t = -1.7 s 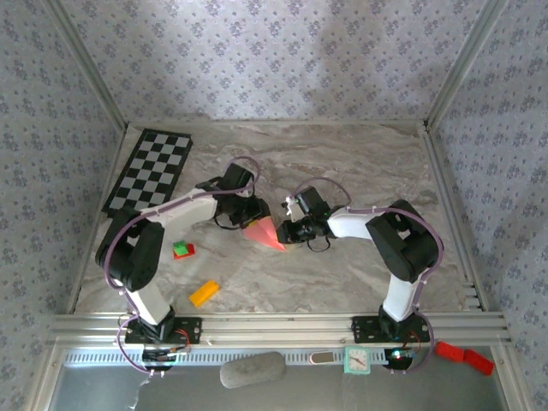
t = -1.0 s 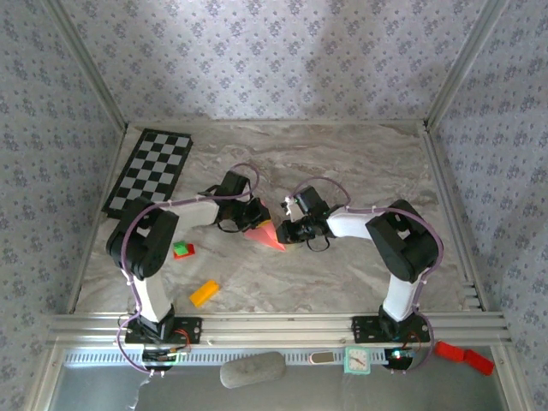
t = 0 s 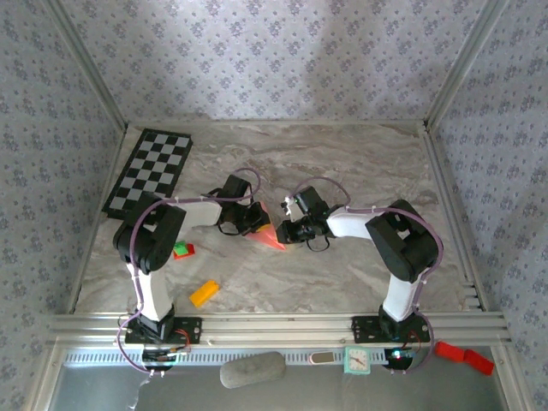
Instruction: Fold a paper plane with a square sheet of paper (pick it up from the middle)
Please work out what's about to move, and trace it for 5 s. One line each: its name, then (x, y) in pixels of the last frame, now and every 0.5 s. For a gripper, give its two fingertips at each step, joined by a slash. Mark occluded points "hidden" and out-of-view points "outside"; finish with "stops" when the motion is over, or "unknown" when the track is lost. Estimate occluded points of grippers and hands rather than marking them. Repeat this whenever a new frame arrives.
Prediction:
robot's left gripper: (268, 226)/(270, 225) (268, 226)/(270, 225) (268, 227)/(271, 224) (269, 227)/(274, 223) (269, 226)/(276, 221) (269, 226)/(277, 220) stops
robot's right gripper: (278, 239)/(280, 238) (278, 239)/(282, 238) (279, 241)/(284, 241) (281, 243)/(283, 244) (281, 246)/(283, 246) (281, 247)/(284, 247) (281, 246)/(284, 246) (280, 246)/(285, 246) (280, 245)/(284, 245) (279, 248)/(283, 248) (281, 250)/(282, 250)

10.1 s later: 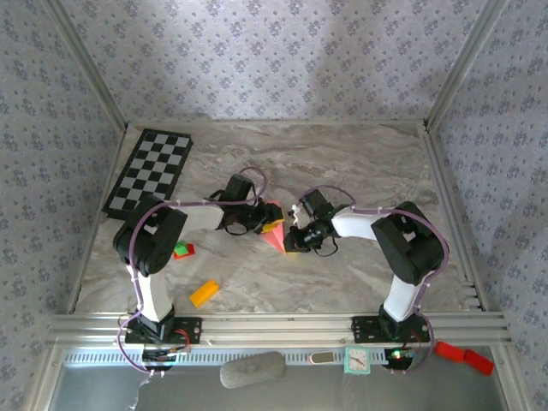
robot's right gripper: (285, 250)/(286, 250) (285, 250)/(286, 250) (286, 250)/(290, 250) (284, 243)/(286, 243) (280, 243)/(281, 243) (283, 246)/(284, 246) (284, 248)/(285, 248) (286, 250)/(287, 250) (285, 243)/(285, 243) (280, 237)/(281, 237) (281, 239)/(282, 239)

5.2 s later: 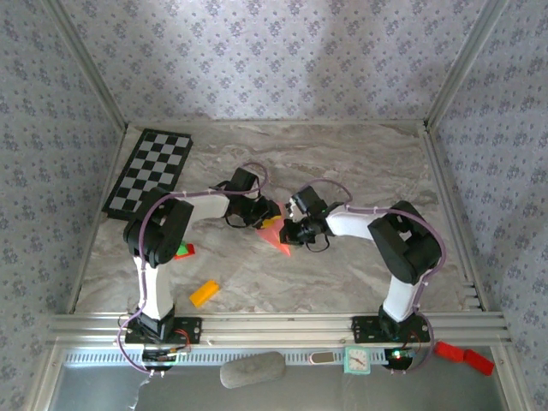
robot's left gripper: (273, 222)/(279, 217) (272, 222)/(279, 217) (272, 223)/(279, 218) (272, 223)/(279, 218) (273, 222)/(279, 216) (273, 221)/(280, 215) (270, 219)/(278, 212) (257, 204)/(265, 198) (261, 201)/(267, 197) (270, 222)/(271, 221) (270, 222)/(271, 221)
robot's right gripper: (281, 241)/(282, 241) (286, 250)/(286, 250) (287, 256)/(288, 256) (292, 252)/(292, 252) (280, 240)/(281, 240) (282, 240)/(282, 240) (284, 242)/(284, 242) (285, 243)/(286, 243) (286, 244)/(286, 244) (284, 243)/(284, 243) (275, 233)/(275, 233)

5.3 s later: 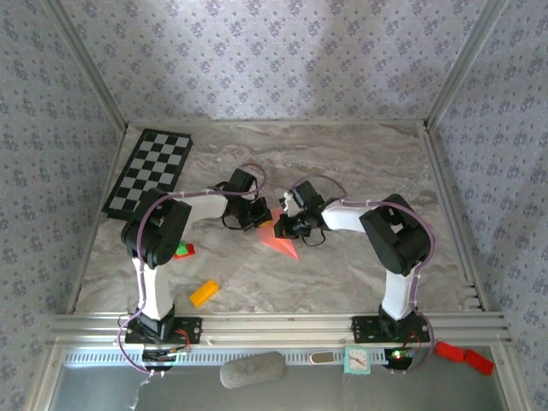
pink folded paper: (276, 231) (277, 231) (276, 230) (275, 230) (274, 228) (272, 204) (270, 181) (269, 175) (275, 172) (260, 179) (240, 188)
robot's left gripper: (270, 222)/(270, 222) (271, 222)/(272, 221) (271, 214)/(277, 210) (255, 221)/(265, 211) (254, 223)/(263, 212) (251, 210)/(262, 195) (268, 196)/(276, 188) (274, 188)/(278, 184) (277, 182)/(278, 181) (276, 182)/(276, 182) (257, 186)/(258, 186)
robot's right gripper: (275, 235)/(276, 235) (292, 254)/(292, 254) (293, 242)/(297, 242) (286, 222)/(293, 223) (284, 226)/(285, 226) (281, 199)/(281, 199) (280, 175)/(280, 176) (281, 172)/(281, 172) (282, 171)/(282, 171) (290, 170)/(293, 175) (312, 187)/(324, 192)

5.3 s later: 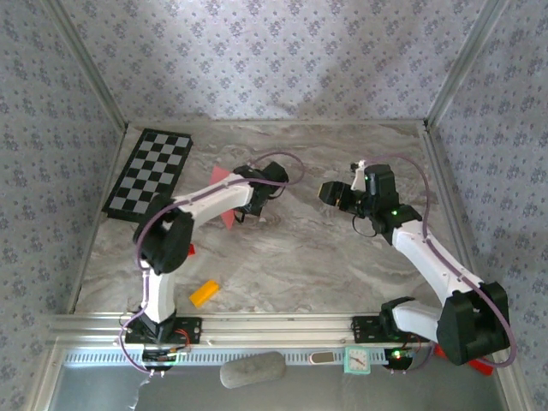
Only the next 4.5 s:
pink folded paper: (228, 193) (233, 199) (238, 205) (241, 211) (246, 212) (248, 212) (263, 219) (285, 227) stops
robot's left gripper: (237, 203)/(238, 203) (235, 213)/(236, 214) (239, 216)/(243, 218) (250, 220)/(260, 223) (258, 227)/(274, 226) (238, 215)/(254, 210) (250, 218)/(264, 212) (276, 233)/(285, 227) (276, 234)/(280, 231) (276, 234)/(278, 232)
robot's right gripper: (321, 190)/(335, 195) (326, 195)/(339, 200) (325, 196)/(339, 202) (325, 196)/(339, 203) (325, 195)/(338, 202) (324, 196)/(337, 203) (315, 202)/(328, 209) (306, 230)/(314, 237) (301, 237)/(307, 243) (298, 236)/(303, 240)

